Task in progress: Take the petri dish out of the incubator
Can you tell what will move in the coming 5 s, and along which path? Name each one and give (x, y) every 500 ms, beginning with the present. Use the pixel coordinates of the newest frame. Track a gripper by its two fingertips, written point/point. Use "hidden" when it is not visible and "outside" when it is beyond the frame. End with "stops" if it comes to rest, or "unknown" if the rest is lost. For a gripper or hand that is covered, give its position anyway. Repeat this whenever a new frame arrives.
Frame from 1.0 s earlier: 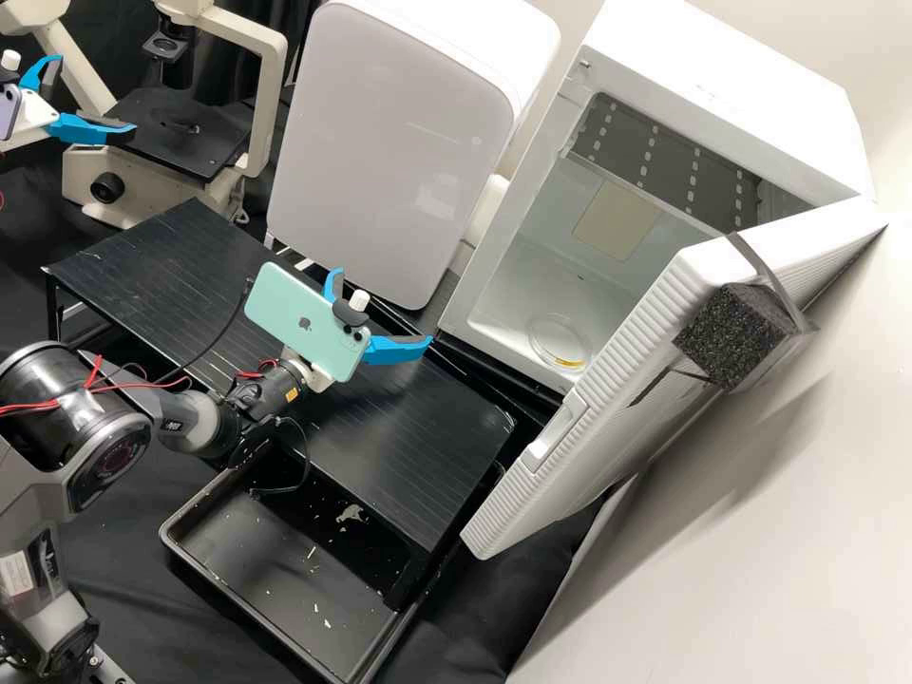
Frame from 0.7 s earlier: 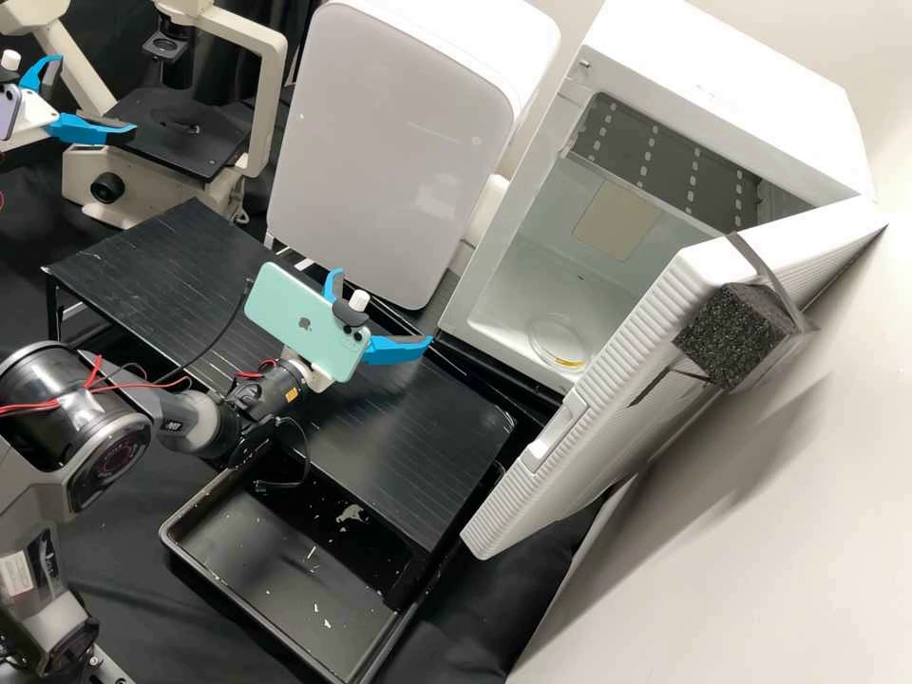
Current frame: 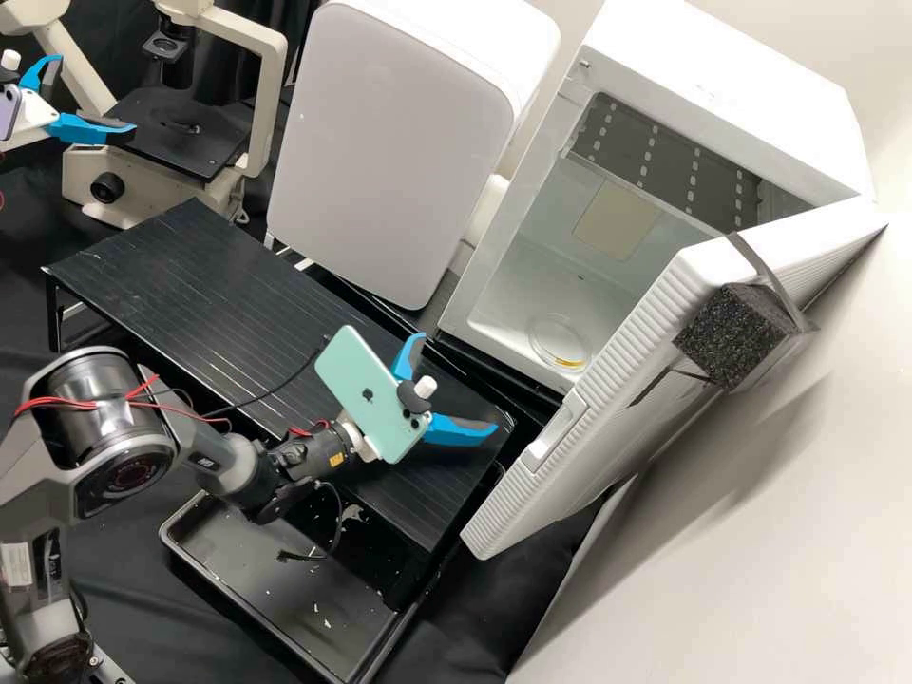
clear petri dish: (560, 342) (560, 342) (560, 342) (560, 342) (560, 342) (560, 342) (560, 342) (561, 342) (563, 342) (551, 342) (485, 340)
robot's right gripper: (491, 432)/(418, 334) (564, 426)/(492, 325) (587, 417)/(517, 322) (602, 411)/(531, 318) (607, 405)/(535, 313) (605, 398)/(531, 309) (598, 372)/(545, 315) (597, 370)/(543, 314) (596, 370)/(543, 313) (586, 372)/(532, 315) (565, 401)/(511, 331)

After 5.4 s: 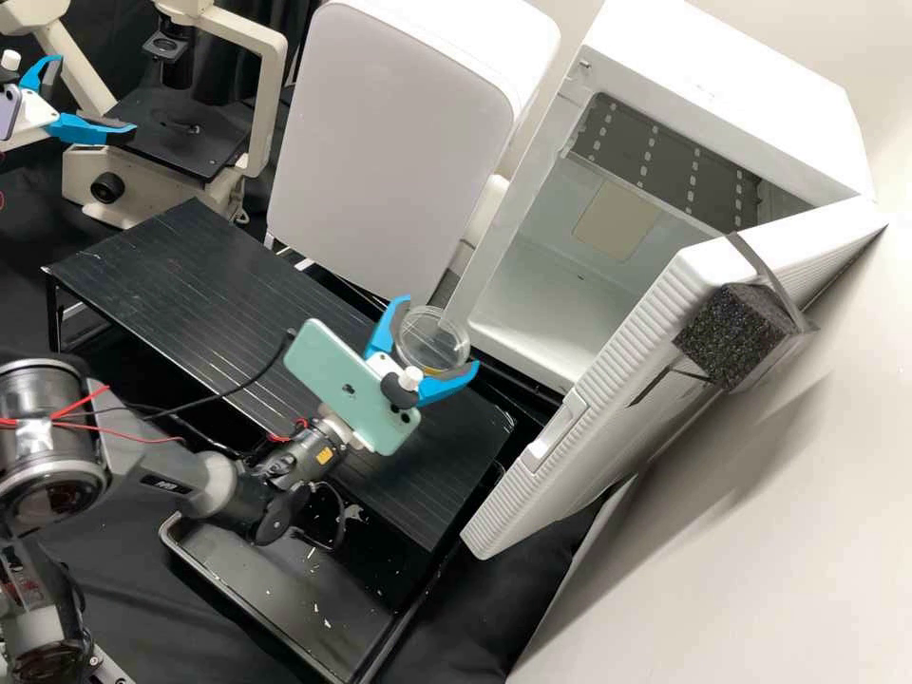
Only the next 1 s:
clear petri dish: (432, 339) (377, 344) (323, 349)
robot's right gripper: (478, 370)/(415, 305) (371, 346)/(295, 300) (350, 360)/(275, 318)

